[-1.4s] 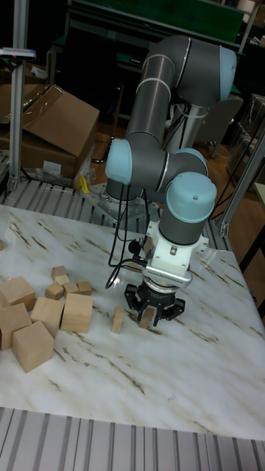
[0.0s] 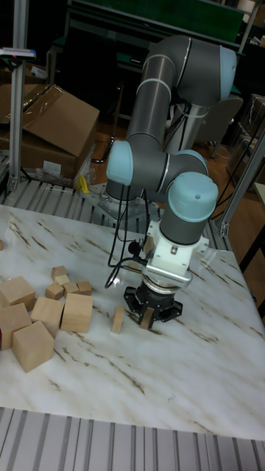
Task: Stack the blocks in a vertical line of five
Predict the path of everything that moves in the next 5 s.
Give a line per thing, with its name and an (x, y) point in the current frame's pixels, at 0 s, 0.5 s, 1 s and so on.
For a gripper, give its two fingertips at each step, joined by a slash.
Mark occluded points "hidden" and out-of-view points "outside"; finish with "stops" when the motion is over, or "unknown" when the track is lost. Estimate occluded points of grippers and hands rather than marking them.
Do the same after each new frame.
small wooden cube: (145, 323) (144, 321) (143, 319) (139, 315) (131, 310) (126, 307) (125, 307) (124, 306) (125, 307) (127, 310) (128, 313)
black two-finger gripper: (139, 324)/(150, 327) (138, 322)/(149, 325) (137, 319)/(148, 323) (133, 316)/(145, 319) (125, 311)/(137, 314) (120, 308)/(132, 311) (119, 308)/(131, 311) (118, 307)/(130, 310) (118, 308)/(130, 311) (121, 312)/(133, 314) (122, 315)/(134, 317)

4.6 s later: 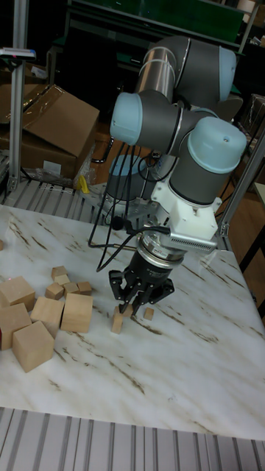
small wooden cube: (128, 311) (127, 314) (127, 316) (124, 314) (122, 312) (125, 308) (125, 306) (123, 305) stops
black two-finger gripper: (122, 312)/(134, 315) (122, 316)/(134, 317) (121, 319)/(134, 320) (117, 317)/(130, 318) (115, 315)/(128, 315) (119, 310)/(131, 311) (119, 308)/(132, 309) (117, 307)/(129, 308) stops

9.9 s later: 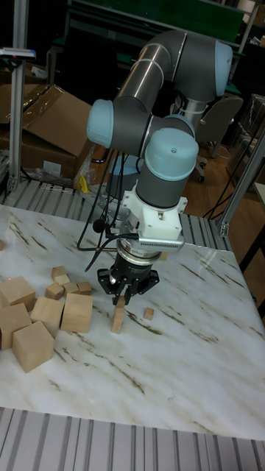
small wooden cube: (120, 302) (121, 302) (120, 301) (110, 302) (96, 303) stops
large wooden cube: (77, 313) (77, 313) (77, 313) (77, 313) (77, 313) (77, 313) (78, 312) (79, 310) (81, 312) (86, 319) (85, 322)
black two-finger gripper: (114, 304)/(126, 305) (116, 305)/(127, 305) (115, 304)/(127, 304) (114, 303)/(126, 303) (113, 303)/(125, 302) (109, 303)/(122, 302) (105, 302)/(118, 300) (102, 301)/(114, 298) (99, 301)/(111, 297) (97, 303)/(109, 298) (94, 304)/(107, 300)

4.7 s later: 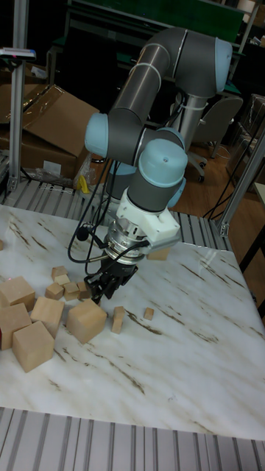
small wooden cube: (96, 303) (96, 303) (96, 303) (95, 303) (95, 303) (96, 303) (97, 303) (96, 303) (97, 302) (98, 301) (99, 297)
large wooden cube: (87, 321) (84, 323) (83, 324) (83, 324) (83, 324) (82, 325) stops
black two-finger gripper: (96, 303)/(109, 298) (93, 305)/(105, 301) (90, 307)/(103, 304) (90, 308)/(101, 305) (89, 309)/(100, 306) (93, 310)/(106, 306) (96, 311)/(111, 306) (93, 310)/(107, 305) (93, 309)/(105, 305) (94, 308)/(104, 305) (94, 304)/(104, 301)

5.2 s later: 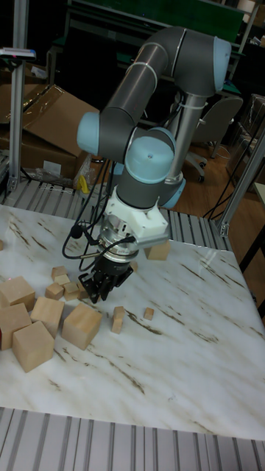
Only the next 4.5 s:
small wooden cube: (99, 295) (101, 294) (103, 293) (107, 294) (114, 299) (121, 305) (126, 309) (125, 308) stops
black two-finger gripper: (94, 303)/(104, 300) (96, 301)/(106, 299) (97, 299)/(108, 298) (101, 300)/(112, 300) (108, 304)/(120, 305) (114, 310)/(126, 311) (119, 314)/(132, 315) (119, 313)/(131, 315) stops

